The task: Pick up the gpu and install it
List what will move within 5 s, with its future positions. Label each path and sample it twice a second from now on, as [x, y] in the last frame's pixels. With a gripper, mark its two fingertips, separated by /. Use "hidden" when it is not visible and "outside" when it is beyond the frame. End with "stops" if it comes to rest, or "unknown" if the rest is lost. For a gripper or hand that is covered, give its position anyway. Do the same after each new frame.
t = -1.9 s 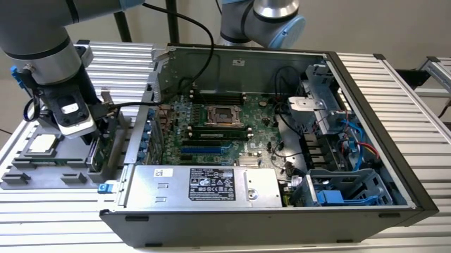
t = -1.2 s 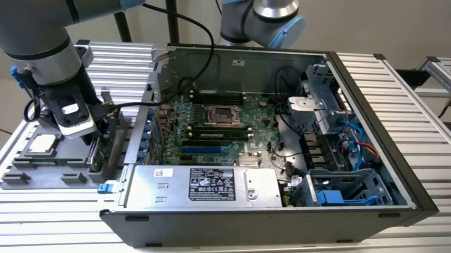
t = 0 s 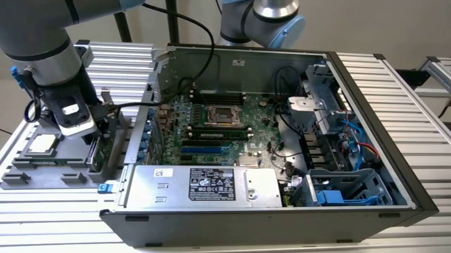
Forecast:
gripper: [117, 139]/[74, 139] [118, 137]/[74, 137] [98, 141]/[98, 141] [99, 140]/[99, 140] [99, 140]/[99, 140] [99, 140]/[99, 140] [99, 139]/[99, 139] [99, 139]/[99, 139] [98, 137]/[98, 137] stops

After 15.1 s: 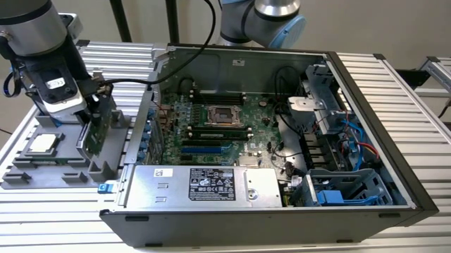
gripper: [91, 124]/[91, 124] [91, 123]/[91, 123] [90, 122]/[90, 122] [90, 121]/[90, 121] [89, 121]/[89, 121] [89, 120]/[89, 120] [89, 119]/[89, 119] [88, 118]/[88, 118] stops

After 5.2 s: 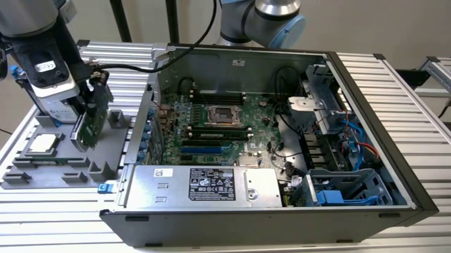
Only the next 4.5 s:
green graphics card: [92, 117] [91, 116] [91, 115] [90, 114] [90, 113] [89, 112] [89, 111] stops
gripper: [86, 115]/[86, 115] [86, 114]/[86, 114] [85, 112]/[85, 112] [85, 111]/[85, 111] [84, 110]/[84, 110] [84, 109]/[84, 109] [83, 108]/[83, 108] stops

